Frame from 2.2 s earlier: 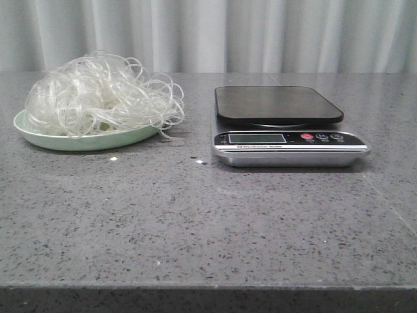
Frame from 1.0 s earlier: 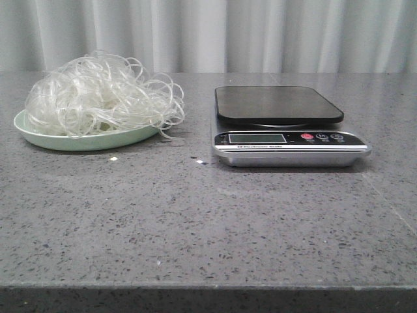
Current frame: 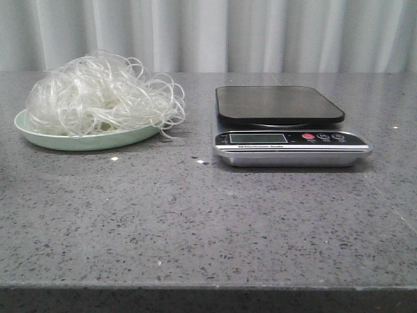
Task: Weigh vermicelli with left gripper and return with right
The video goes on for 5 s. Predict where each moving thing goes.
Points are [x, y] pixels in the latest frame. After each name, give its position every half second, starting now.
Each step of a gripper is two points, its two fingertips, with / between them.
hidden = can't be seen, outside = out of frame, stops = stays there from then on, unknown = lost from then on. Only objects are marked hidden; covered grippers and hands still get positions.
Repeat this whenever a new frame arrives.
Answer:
white vermicelli bundle: [102, 97] [102, 97] [103, 99] [104, 100] [120, 80] [196, 4] [275, 61] [275, 83] stops
left gripper: outside outside [52, 72]/[110, 84] [61, 97]/[107, 110] [73, 88]/[100, 99] outside [248, 48]/[272, 56] [250, 57]/[275, 65] outside outside outside

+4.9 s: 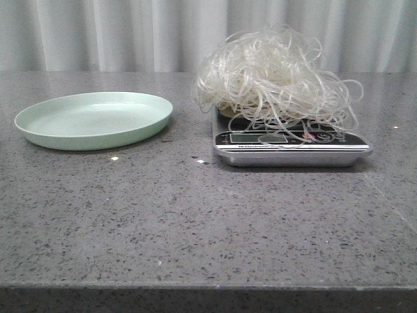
white vermicelli bundle: [275, 81] [275, 81] [275, 81] [275, 81] [275, 81] [275, 81] [276, 87] [282, 59] [288, 32] [269, 8] [157, 19]

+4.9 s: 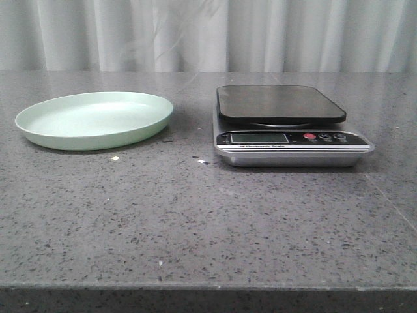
white vermicelli bundle: [173, 3] [90, 83] [93, 101] stops
right gripper: outside [71, 56]/[95, 51] [70, 90]/[94, 83] outside outside outside outside outside outside outside outside

